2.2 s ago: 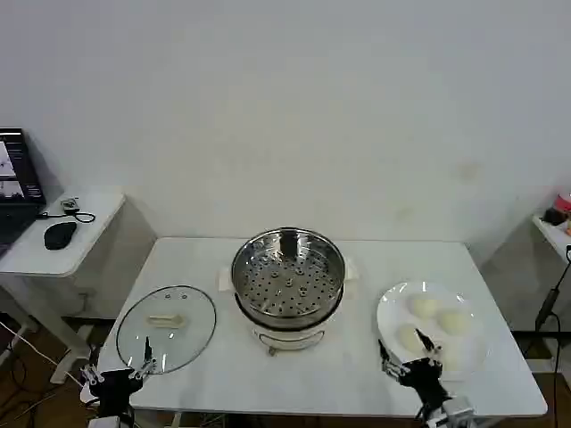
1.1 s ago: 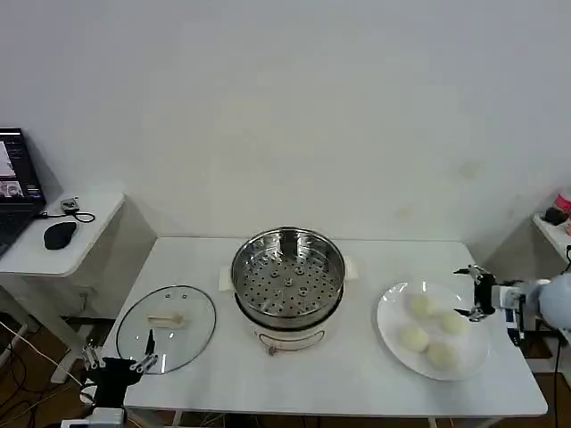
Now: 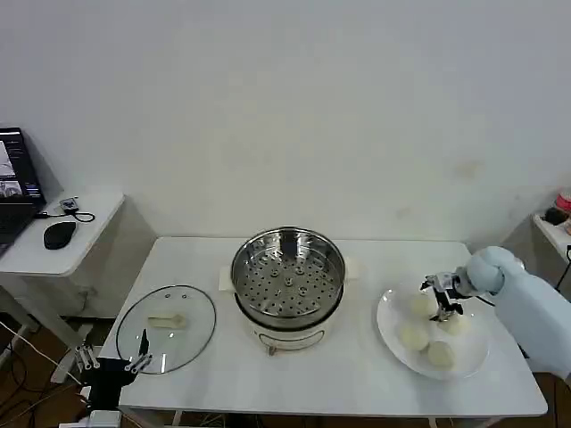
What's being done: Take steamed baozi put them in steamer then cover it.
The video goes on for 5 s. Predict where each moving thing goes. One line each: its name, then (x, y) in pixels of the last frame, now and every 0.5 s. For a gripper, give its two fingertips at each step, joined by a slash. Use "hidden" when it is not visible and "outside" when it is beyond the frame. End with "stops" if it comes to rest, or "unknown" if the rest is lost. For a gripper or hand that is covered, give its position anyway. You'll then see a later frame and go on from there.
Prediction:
white baozi: (424, 306) (423, 304) (417, 280) (390, 248) (341, 245) (293, 242) (282, 252) stops
robot's left gripper: (106, 319)/(147, 325) (105, 319)/(146, 325) (104, 318)/(144, 324) (94, 314)/(136, 320) (87, 315)/(130, 321) (88, 315)/(131, 320) (88, 316)/(130, 321) (88, 316)/(131, 321) (97, 312)/(140, 317) (114, 303)/(155, 311) (122, 302)/(162, 310)
robot's right gripper: (425, 321)/(418, 296) (423, 318)/(417, 297) (422, 294)/(416, 272) (377, 232)/(371, 209) (298, 226)/(285, 205) (289, 252)/(272, 236) (291, 265)/(272, 252) (295, 266)/(271, 253) (302, 246)/(280, 226) (389, 259)/(373, 232) (436, 327)/(425, 296)

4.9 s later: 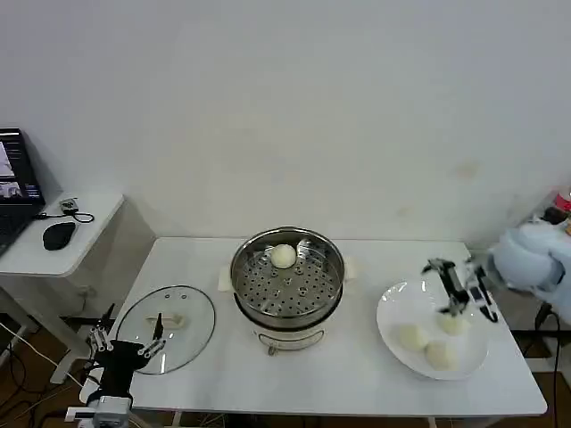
white baozi: (413, 337) (413, 337) (413, 337) (413, 337) (412, 326) (396, 281) (336, 240) (269, 253) (250, 273) (254, 279) (255, 279)
robot's left gripper: (122, 302)/(162, 310) (117, 304)/(157, 312) (116, 306)/(157, 313) (115, 306)/(155, 314) (115, 304)/(156, 311) (115, 302)/(155, 309) (107, 300)/(149, 307) (99, 299)/(141, 306) stops
robot's right gripper: (433, 317)/(422, 287) (427, 344)/(418, 314) (417, 354)/(409, 325) (412, 350)/(406, 326) (414, 346)/(408, 324) (396, 290)/(392, 267) (327, 252)/(322, 227) (259, 274)/(254, 250) (250, 288)/(245, 266) (254, 295)/(248, 269) (262, 282)/(255, 254)

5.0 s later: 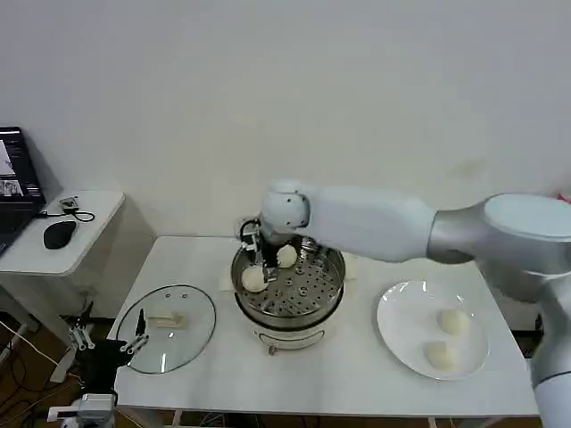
white baozi: (442, 355) (442, 355) (442, 355) (442, 355) (442, 355) (442, 355) (441, 351) (428, 302) (377, 250) (338, 259) (303, 283)
robot's left gripper: (102, 299)/(144, 305) (112, 300)/(153, 307) (119, 305)/(159, 312) (118, 309)/(157, 317) (116, 309)/(156, 317) (117, 310)/(156, 317) (116, 309)/(155, 316) (113, 307)/(153, 314) (110, 305)/(150, 312) (101, 307)/(143, 313) (96, 308)/(138, 313)
robot's right gripper: (262, 282)/(255, 254) (329, 262)/(319, 232) (410, 301)/(400, 271) (442, 350)/(431, 320) (449, 371)/(437, 340) (443, 369)/(435, 346) (443, 368)/(435, 346) (429, 318)/(422, 295) (380, 258)/(372, 235) (309, 269)/(295, 249) (288, 302)/(269, 287)

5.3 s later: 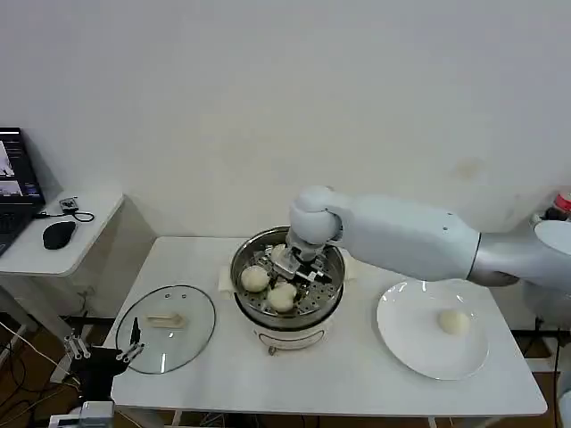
white baozi: (454, 321) (454, 321) (454, 321) (454, 321) (454, 321) (454, 321) (454, 321) (454, 320) (456, 313) (427, 272) (368, 248)
robot's left gripper: (96, 308)/(138, 313) (96, 307)/(138, 313) (99, 304)/(140, 310) (108, 299)/(148, 307) (114, 301)/(153, 308) (112, 304)/(151, 311) (112, 306)/(151, 313) (111, 307)/(150, 314) (111, 305)/(150, 312) (110, 301)/(150, 308) (106, 299)/(146, 307)
robot's right gripper: (292, 310)/(271, 297) (300, 314)/(272, 298) (303, 281)/(280, 258) (387, 260)/(373, 232) (454, 300)/(444, 271) (467, 328)/(458, 300) (459, 337)/(451, 310) (454, 337)/(447, 315) (455, 330)/(449, 308) (435, 289)/(429, 266) (361, 254)/(356, 229)

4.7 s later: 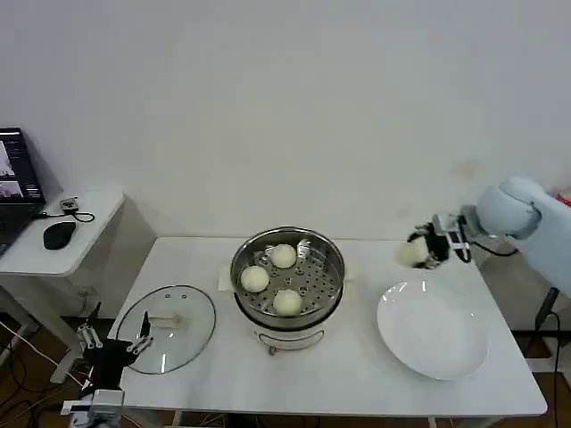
white baozi: (412, 253) (339, 245) (314, 259) (315, 272) (318, 277) stops
robot's left gripper: (109, 300)/(149, 308) (103, 299)/(144, 306) (101, 297)/(143, 304) (100, 296)/(141, 303) (99, 297)/(140, 304) (101, 296)/(142, 303) (105, 294)/(145, 300) (110, 301)/(146, 312) (130, 318)/(148, 337) (153, 319)/(162, 338) (165, 304)/(171, 323)
robot's right gripper: (410, 270)/(404, 246) (333, 257)/(329, 231) (315, 278)/(311, 254) (317, 288)/(313, 265) (317, 291)/(312, 262) (313, 272)/(310, 242) (311, 233)/(324, 203) (362, 221)/(393, 203) (457, 264)/(495, 258) (478, 287)/(518, 285) (479, 303)/(520, 301)

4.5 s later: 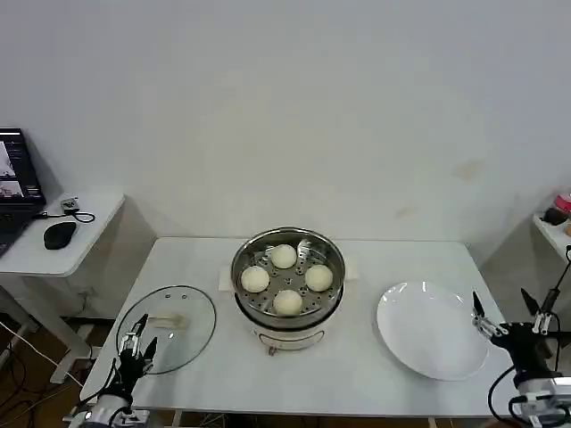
glass lid with cream handle: (166, 329) (166, 329) (166, 328) (163, 325) (155, 318) (136, 298) (148, 270) (198, 255) (250, 258) (279, 266) (286, 270)
robot's left gripper: (153, 319)/(162, 338) (165, 304)/(171, 323) (168, 294)/(174, 312) (171, 302)/(171, 302) (166, 298)/(166, 298) (138, 277)/(138, 277) (143, 243)/(143, 243) (200, 227)/(200, 227) (261, 229)/(261, 229) (289, 240)/(289, 240) (299, 245)/(299, 245)
robot's right gripper: (478, 287)/(518, 285) (479, 303)/(520, 301) (480, 312)/(521, 310) (476, 314)/(517, 312) (469, 313)/(509, 310) (462, 312)/(501, 308) (456, 311)/(494, 307) (443, 315)/(481, 311) (433, 318)/(469, 313) (428, 321)/(463, 315) (425, 322)/(461, 317)

